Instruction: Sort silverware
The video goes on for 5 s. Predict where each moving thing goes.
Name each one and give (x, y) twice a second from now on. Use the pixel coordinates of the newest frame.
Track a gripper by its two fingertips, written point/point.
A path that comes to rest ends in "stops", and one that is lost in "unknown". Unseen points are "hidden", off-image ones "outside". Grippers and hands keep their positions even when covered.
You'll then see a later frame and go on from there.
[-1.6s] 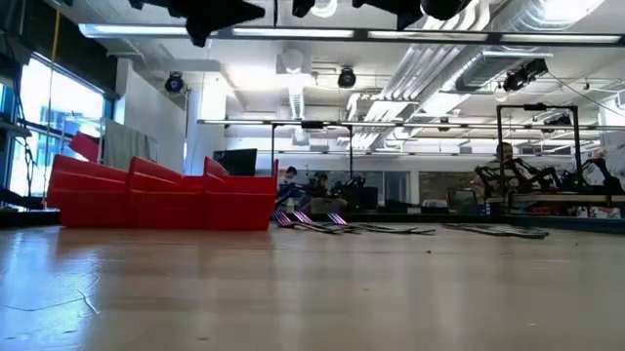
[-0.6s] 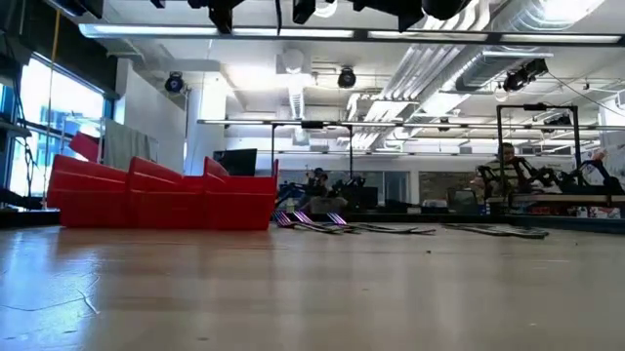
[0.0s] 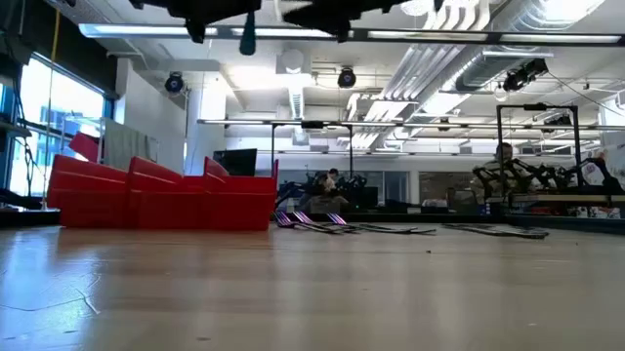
iridescent spoon with teal handle: (250, 14) (219, 92) (187, 170) hidden hidden hidden hidden hidden hidden hidden hidden
iridescent spoon with blue handle: (393, 229) (393, 229) (393, 229) (393, 229) (393, 229) (393, 229) (393, 229) (393, 229) (393, 228) (387, 216) (365, 181)
iridescent purple fork: (377, 227) (377, 227) (377, 227) (377, 227) (377, 227) (377, 227) (377, 227) (376, 227) (375, 227) (370, 227) (359, 226)
red plastic bin: (94, 192) (92, 192) (90, 192) (79, 192) (69, 192) stops
red plastic bin: (168, 194) (166, 194) (164, 194) (155, 194) (145, 193) stops
left gripper: (261, 3)/(260, 9) (222, 94)/(224, 95) (183, 184)/(187, 181) (183, 175)/(190, 172) (183, 166)/(192, 163) (184, 127)/(192, 121) (186, 82)/(191, 70) (187, 87)/(193, 76) (188, 92)/(195, 81) (188, 97)/(196, 86) (189, 102)/(197, 92)
right gripper: (283, 18)/(286, 1) (301, 37)/(297, 21) (319, 56)/(309, 42) (320, 57)/(310, 43) (321, 58)/(311, 45) (330, 121)/(322, 111) (340, 199)/(335, 194) (356, 210)/(352, 206) (371, 222)/(368, 217) (379, 219)/(377, 214) (362, 183)/(359, 180)

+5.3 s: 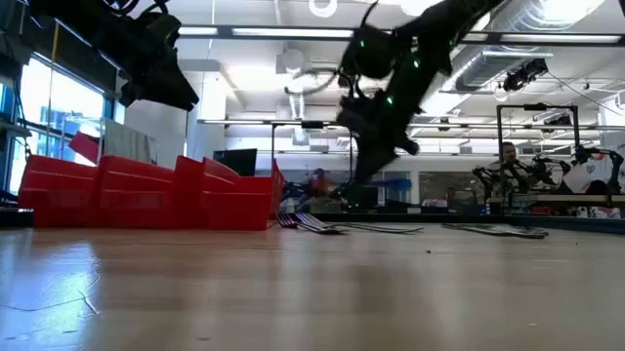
iridescent spoon with blue handle: (358, 183) (388, 214) (396, 221) (369, 175) (321, 75) (288, 39) (278, 47) (274, 55) (247, 61) (208, 100) hidden
left gripper: (190, 110)/(199, 100) (194, 109)/(202, 100) (195, 109)/(203, 99) (196, 108)/(204, 99) (234, 59)/(235, 46) (268, 30)/(265, 13) (278, 30)/(276, 19) (272, 43)/(272, 37) (246, 55)/(249, 51) (210, 99)/(215, 96) (178, 165)/(184, 164)
right gripper: (357, 185)/(355, 181) (385, 216)/(382, 212) (392, 228)/(389, 222) (364, 178)/(361, 174) (312, 73)/(310, 69) (277, 37)/(276, 32) (270, 49)/(269, 44) (272, 60)/(269, 52) (293, 63)/(286, 49) (312, 56)/(304, 39) (316, 46)/(308, 29)

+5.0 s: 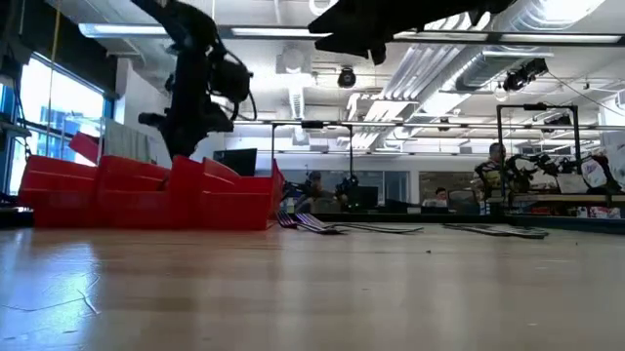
iridescent purple fork: (359, 226) (359, 226) (359, 226) (359, 226) (359, 226) (363, 225) (341, 155) (319, 64) (318, 37) stops
left gripper: (177, 168)/(183, 167) (182, 168)/(188, 167) (187, 164)/(194, 163) (198, 61)/(206, 56) (174, 70)/(183, 62) (171, 69)/(181, 61) (182, 58)/(192, 52) (214, 47)/(234, 42) outside outside (278, 17)/(296, 9)
right gripper: (315, 46)/(308, 28) (316, 48)/(310, 30) (319, 54)/(313, 37) (359, 151)/(351, 145) (353, 220)/(349, 214) (355, 228)/(352, 223) (331, 154)/(329, 150) (309, 60)/(307, 56) (305, 28)/(304, 23) stops

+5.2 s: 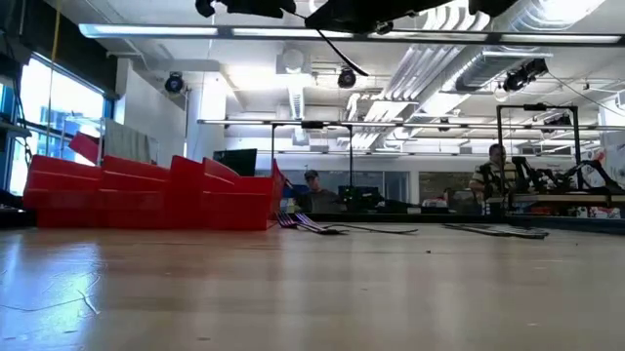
iridescent purple fork: (320, 33) (320, 32) (316, 34) (271, 39) (227, 44) (213, 200) (206, 229) (197, 238) (196, 237) (195, 237) (79, 237)
left gripper: (282, 17)/(296, 11) (289, 5)/(298, 2) outside outside outside (219, 47)/(223, 44) (194, 50)/(203, 45) (103, 128)/(124, 126) (133, 183)/(158, 180) (163, 238)/(192, 235) (97, 233)/(109, 232)
right gripper: (306, 25)/(305, 20) (305, 24)/(303, 20) (302, 22)/(301, 18) (301, 25)/(300, 20) (300, 27)/(299, 22) (300, 28)/(299, 23) (301, 33)/(300, 28) (302, 37)/(301, 32) (324, 82)/(321, 78) (346, 128)/(342, 123) (348, 129)/(344, 124)

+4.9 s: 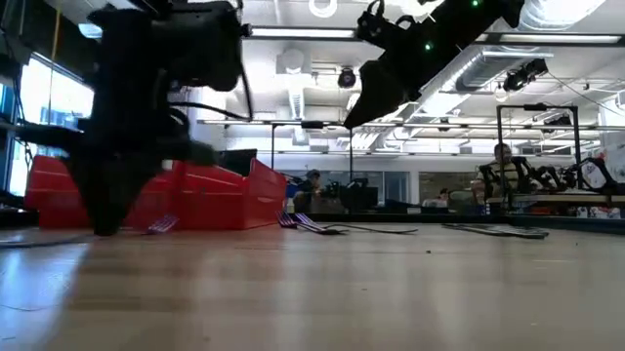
iridescent purple fork: (86, 237) (51, 238) (57, 236) (94, 234) (143, 231) (152, 230) (71, 236) (83, 190) (124, 131) hidden hidden
left gripper: (101, 235)/(111, 234) (81, 225)/(101, 225) (5, 230)/(49, 244) (28, 237)/(82, 238) (84, 234)/(131, 226) (106, 233)/(148, 225) (75, 235)/(97, 233) (98, 189)/(111, 188) (138, 131)/(145, 129) (163, 136)/(169, 135) (185, 157)/(190, 157)

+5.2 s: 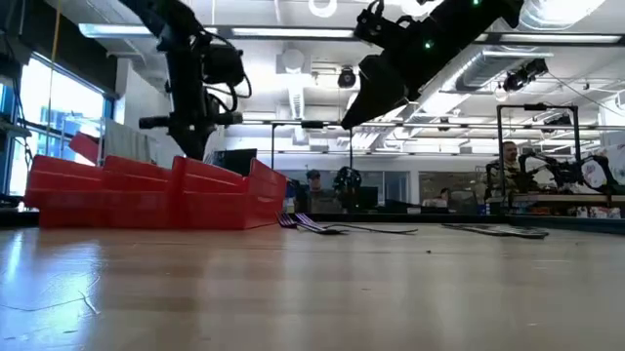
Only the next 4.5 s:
iridescent purple fork: (353, 226) (353, 226) (353, 226) (353, 226) (353, 226) (353, 226) (353, 226) (352, 212) (337, 126) (315, 4)
left gripper: (193, 166)/(199, 166) (191, 196)/(197, 196) (192, 204)/(202, 203) (180, 176)/(199, 176) (212, 124)/(226, 128) (193, 50)/(208, 48) (152, 25)/(166, 20) (132, 55)/(147, 46) (162, 50)/(176, 40) (202, 16)/(213, 4)
right gripper: (345, 130)/(341, 125) (343, 127)/(339, 122) (342, 127)/(338, 122) (342, 127)/(338, 122) (368, 153)/(364, 148) (361, 189)/(356, 182) (341, 231)/(345, 224) (340, 216)/(340, 211) (334, 160)/(331, 156) outside

